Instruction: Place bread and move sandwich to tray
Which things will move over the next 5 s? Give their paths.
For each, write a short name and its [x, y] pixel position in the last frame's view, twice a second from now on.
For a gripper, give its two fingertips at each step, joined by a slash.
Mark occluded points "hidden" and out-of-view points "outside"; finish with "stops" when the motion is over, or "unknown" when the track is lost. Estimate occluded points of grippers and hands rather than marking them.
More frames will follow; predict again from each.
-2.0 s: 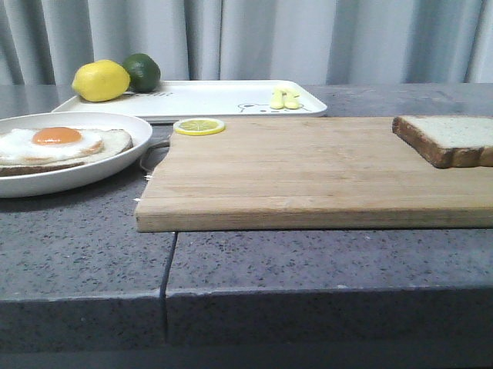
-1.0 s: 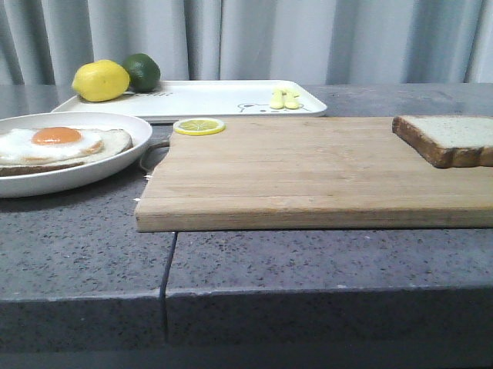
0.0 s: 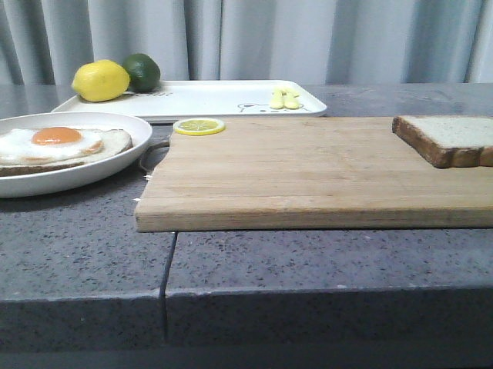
plain bread slice: [455, 141] [455, 141] [373, 89] [290, 37] [164, 11] [68, 57] [55, 107] [54, 116] [54, 121] stops
robot's right gripper: outside outside outside outside outside [125, 30]/[134, 42] [115, 83]/[124, 94] [115, 84]/[127, 99] [115, 78]/[139, 107] outside outside

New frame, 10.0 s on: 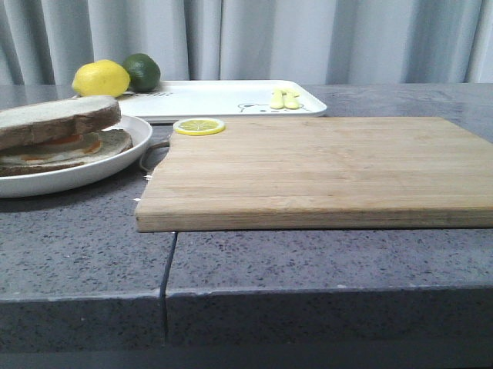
plain bread slice: [54, 121] [52, 121] [48, 121] [58, 42] hidden [168, 37] [185, 54] [186, 68] [188, 76] [190, 78] [191, 80]
round white plate: [59, 155] [56, 155] [52, 155] [74, 62] [113, 14] [168, 61] [185, 76] [187, 88] [188, 95] stops
bread slice with fried egg: [57, 151] [55, 150] [52, 151] [65, 73] hidden [172, 56] [187, 72] [189, 84] [190, 91] stops
robot's left gripper: outside outside outside outside outside [132, 25]/[133, 23] [150, 44]/[151, 43] [152, 56]/[153, 54] [157, 69]/[158, 68] [157, 68]/[159, 67] [157, 70]/[164, 61]

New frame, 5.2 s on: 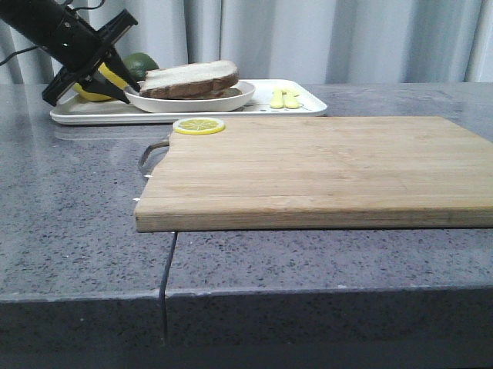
robot's left gripper: [157, 71]/[164, 62] [115, 47]/[123, 38] outside outside outside outside outside outside outside outside outside

